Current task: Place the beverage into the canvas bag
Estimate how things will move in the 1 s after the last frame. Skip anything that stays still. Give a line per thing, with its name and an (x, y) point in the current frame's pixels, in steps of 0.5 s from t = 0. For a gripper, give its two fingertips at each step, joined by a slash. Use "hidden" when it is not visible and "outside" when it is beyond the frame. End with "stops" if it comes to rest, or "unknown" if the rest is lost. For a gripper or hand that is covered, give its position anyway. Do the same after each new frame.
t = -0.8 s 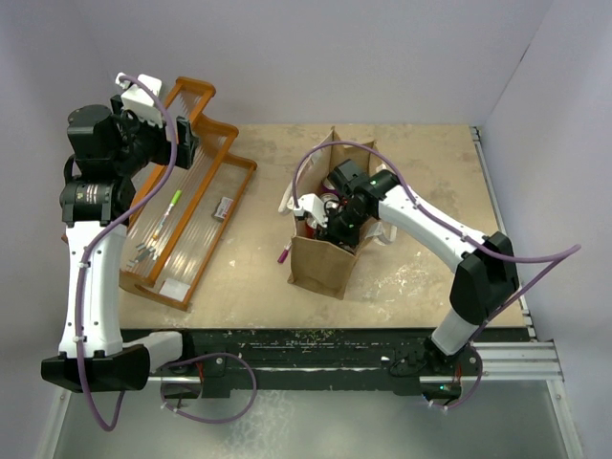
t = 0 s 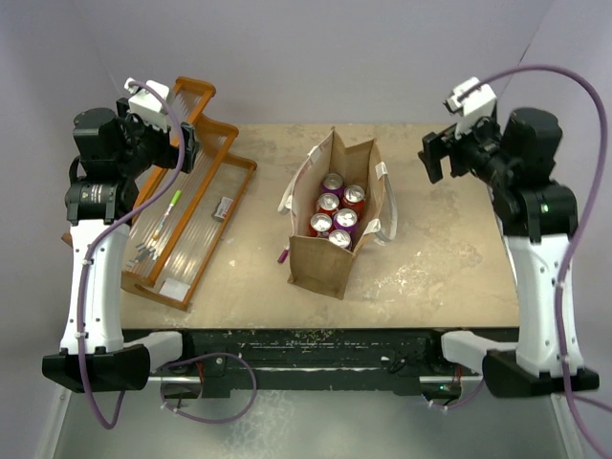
robot's left gripper: (161, 126)/(199, 142) (152, 118)/(193, 134) (151, 108)/(193, 126)
robot's right gripper: (420, 151)/(456, 128) (446, 148)/(492, 140) (459, 137)/(509, 133)

